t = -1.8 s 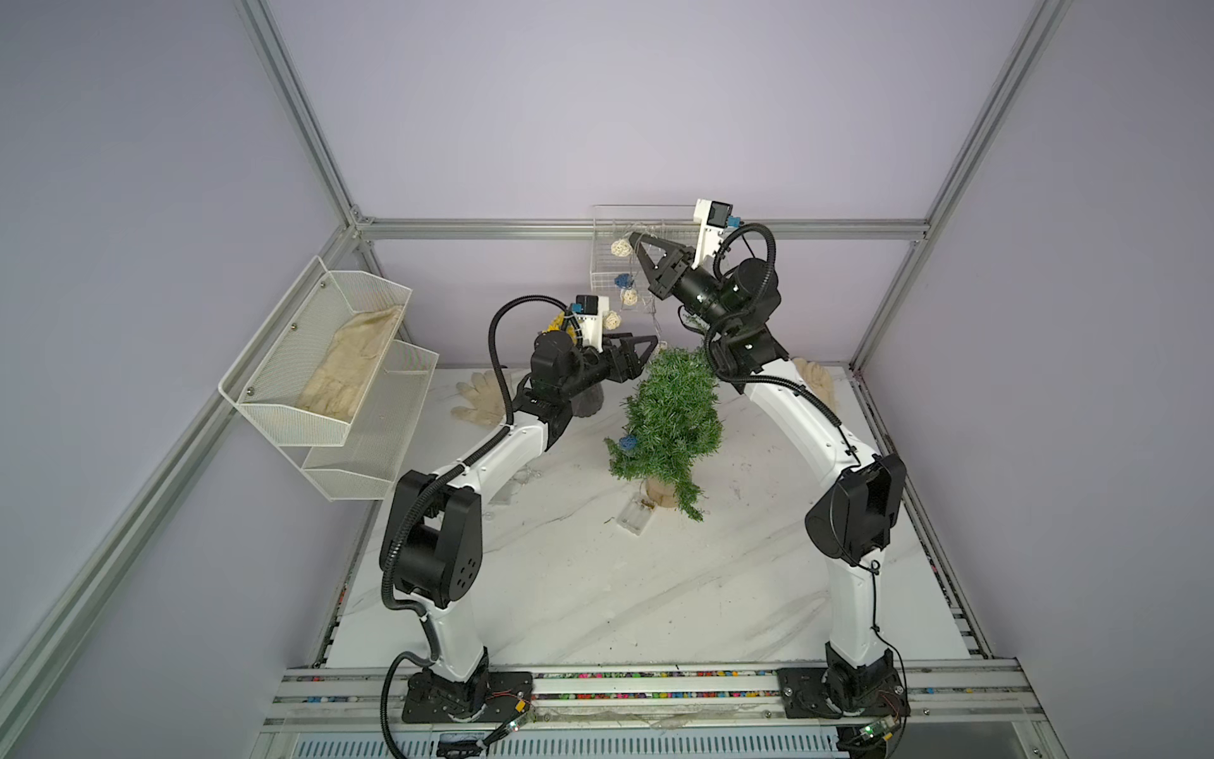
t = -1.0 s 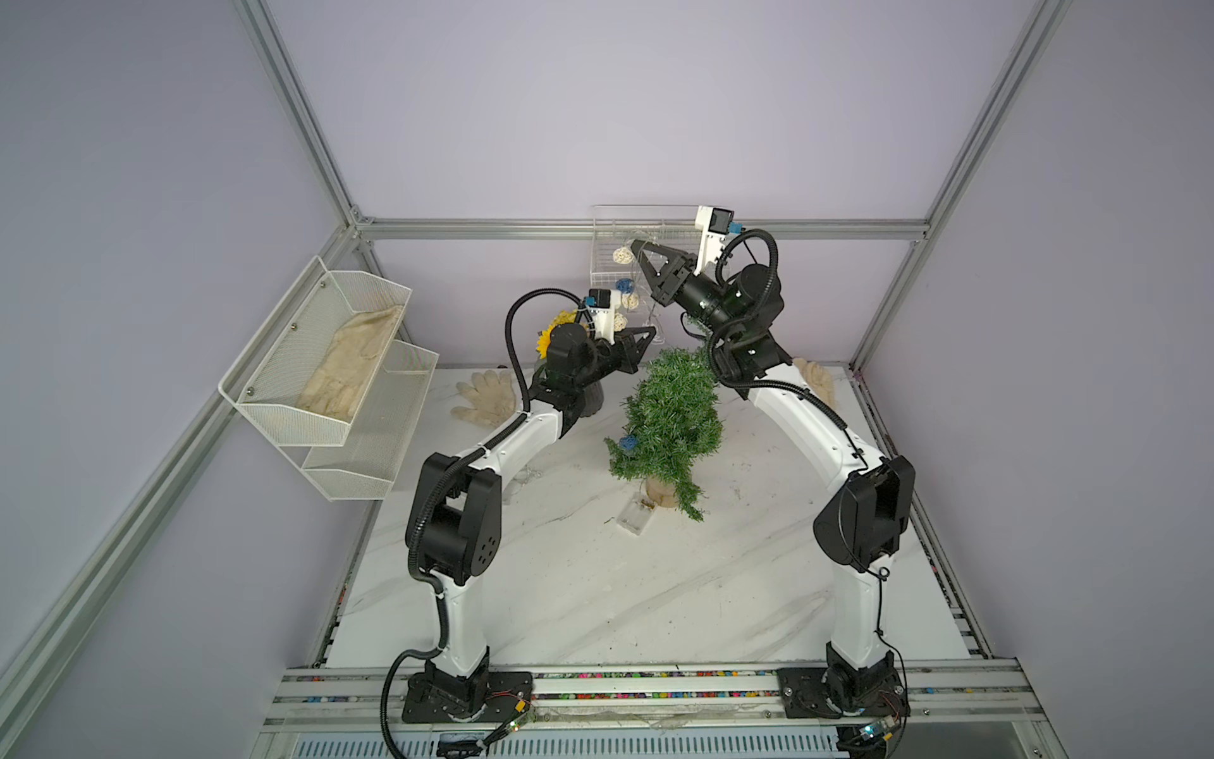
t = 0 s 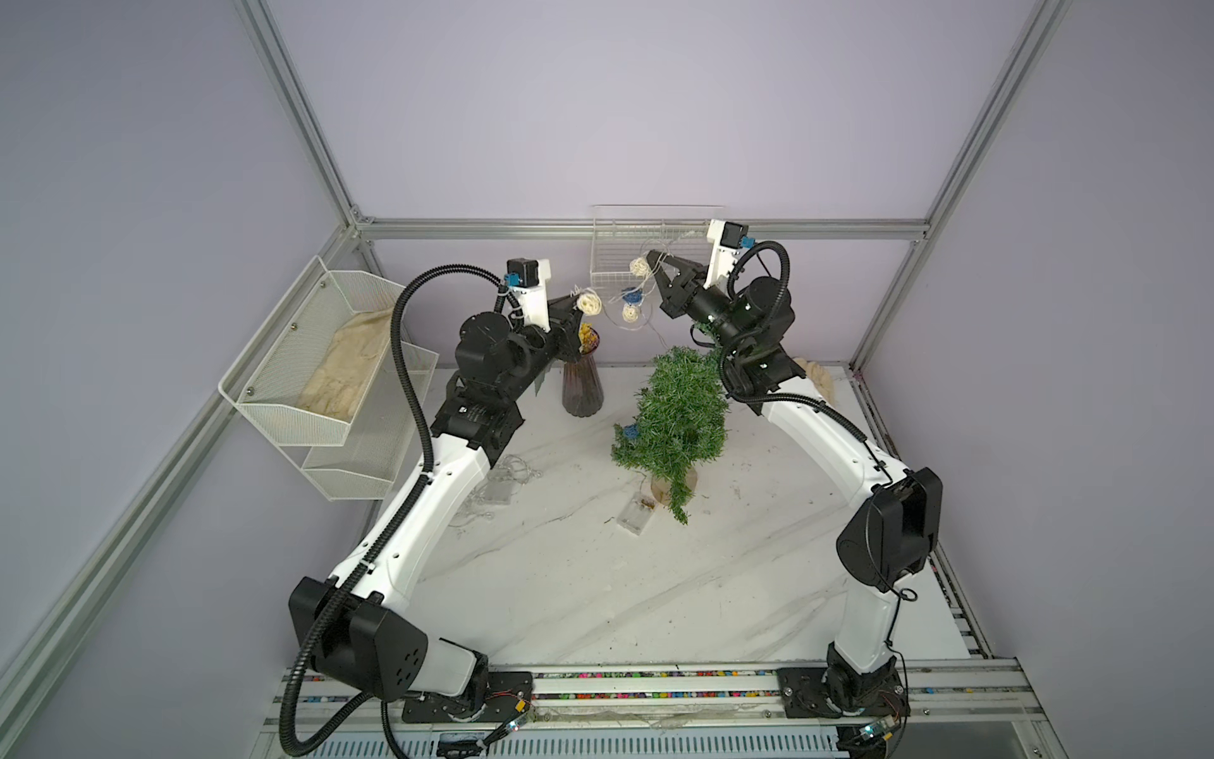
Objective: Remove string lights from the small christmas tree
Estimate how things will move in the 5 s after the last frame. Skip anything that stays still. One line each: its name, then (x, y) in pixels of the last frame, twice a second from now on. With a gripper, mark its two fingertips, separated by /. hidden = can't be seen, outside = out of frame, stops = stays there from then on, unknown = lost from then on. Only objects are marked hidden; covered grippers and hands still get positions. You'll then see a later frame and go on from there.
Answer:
string lights with blue and cream balls: (624, 355) (641, 364) (639, 366) (638, 362) (635, 364) (637, 367) (640, 370) (631, 376) (617, 394) (634, 397) (640, 398)
robot's left gripper: (582, 297)/(585, 298) (618, 335)/(636, 341) (659, 347)/(678, 357) (658, 327)/(678, 339) (661, 332)/(667, 334) (647, 309)/(649, 309) (626, 306)/(628, 306) (596, 310)/(599, 311) (584, 333)/(586, 334) (583, 342)/(588, 343) (608, 333)/(634, 346)
robot's right gripper: (650, 254)/(651, 254) (649, 247)/(650, 247) (639, 254)/(640, 254) (637, 257)/(638, 257) (634, 263)/(635, 263) (662, 276)/(663, 276) (673, 281)/(675, 281) (667, 285)/(668, 285) (651, 292)/(652, 292) (656, 288)/(657, 288) (664, 282)/(665, 282)

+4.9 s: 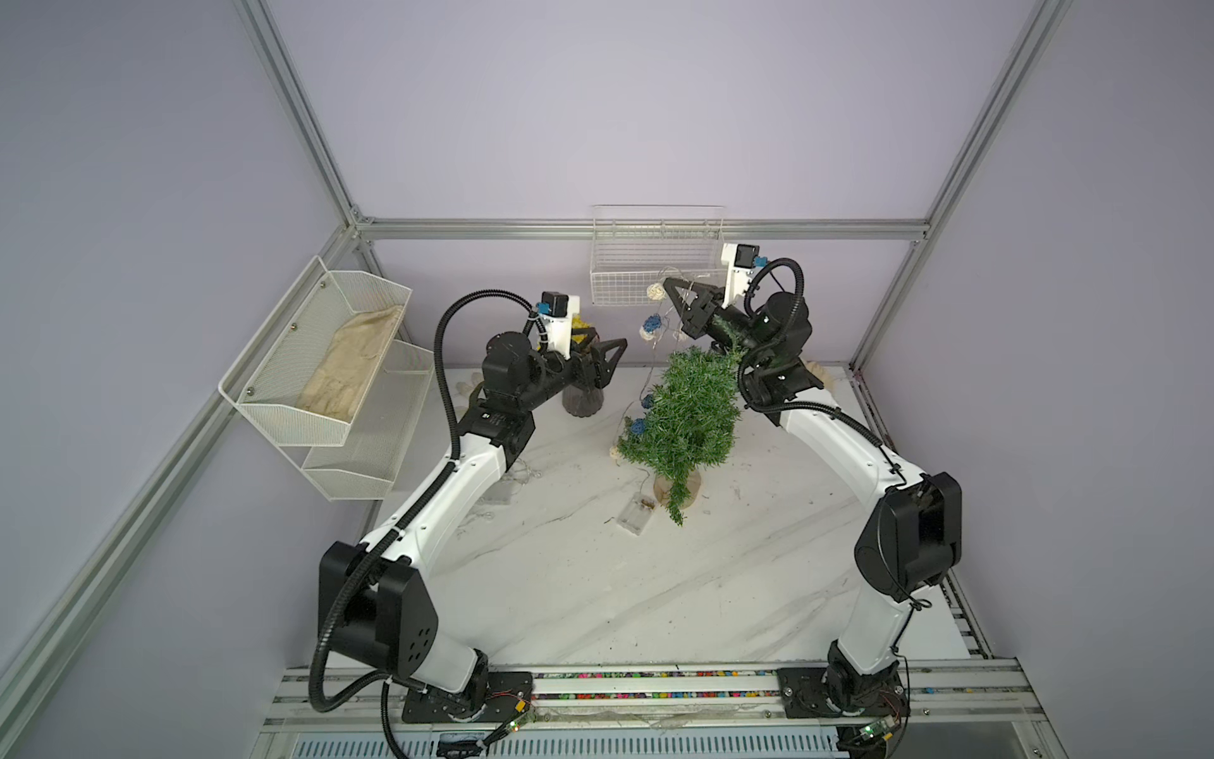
string lights with blue and cream balls: (641, 398) (638, 397) (635, 397) (634, 396) (631, 393) (620, 383) (583, 399) (569, 439) (574, 475) (579, 485) (579, 486)
robot's left gripper: (597, 331)/(625, 342) (625, 330)/(653, 348) (629, 305)/(657, 330) (642, 308)/(667, 333) (655, 314)/(657, 315) (620, 288)/(623, 289) (565, 299)/(569, 300) (515, 370)/(519, 370) (535, 459)/(543, 456) (531, 455)/(556, 450) (620, 481)/(638, 477)
robot's right gripper: (666, 281)/(667, 281) (657, 281)/(658, 281) (651, 281)/(651, 281) (645, 284)/(646, 284) (644, 285)/(645, 285) (638, 289)/(650, 287) (638, 287)/(654, 284) (646, 269)/(663, 265) (736, 262)/(759, 268) (749, 343)/(769, 358) (737, 378)/(756, 394)

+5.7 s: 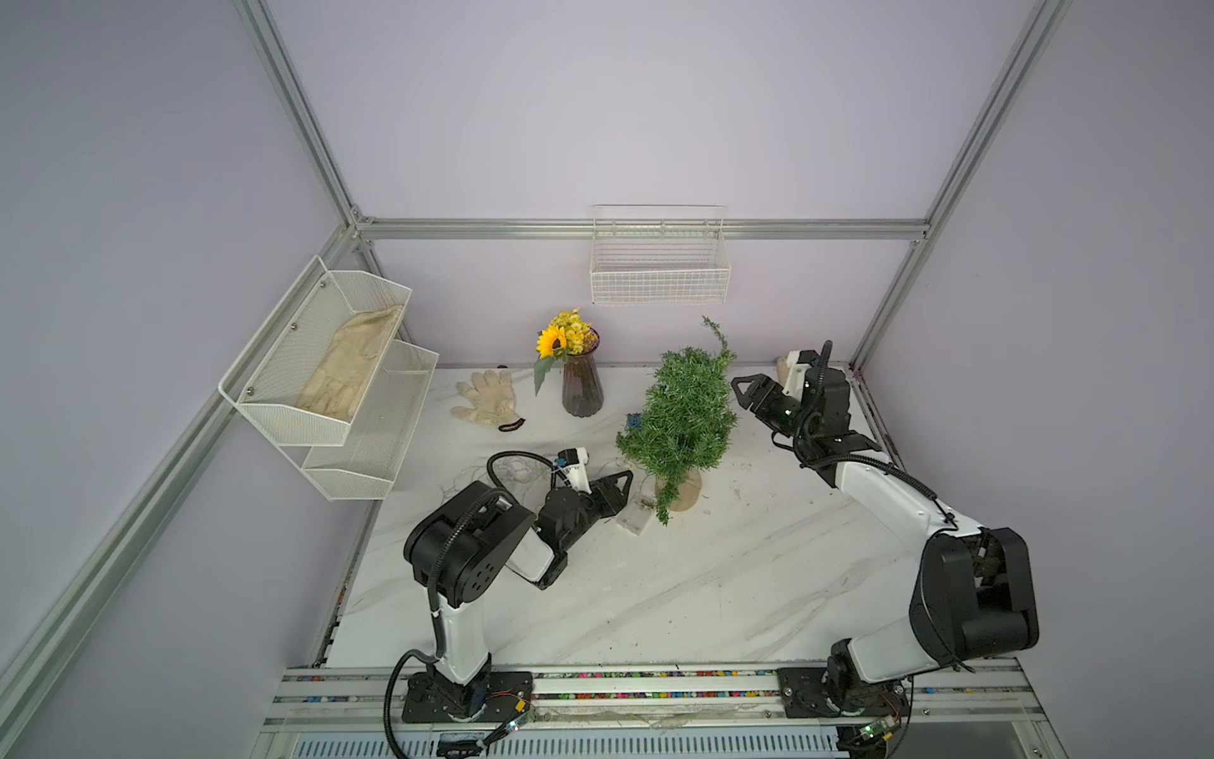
string lights with blue and cream balls: (579, 486) (579, 486) (579, 486) (579, 485) (576, 481) (564, 475) (554, 478) (563, 484) stops
robot's left gripper: (617, 479)/(632, 475) (623, 471)/(638, 468) (626, 465)/(636, 463) (631, 461)/(633, 461) (619, 444)/(620, 444) (545, 385)/(546, 385) (531, 411)/(536, 410) (480, 461)/(529, 451) (472, 477)/(518, 480) (448, 471)/(497, 465) (458, 474)/(504, 470)
robot's right gripper: (735, 381)/(754, 396) (733, 383)/(751, 399) (697, 469)/(712, 483) (687, 470)/(699, 481) (688, 470)/(700, 479) (687, 466)/(698, 474) (684, 463)/(700, 473) (730, 416)/(763, 437) (775, 442)/(817, 457) (773, 438)/(818, 446) (779, 435)/(823, 445)

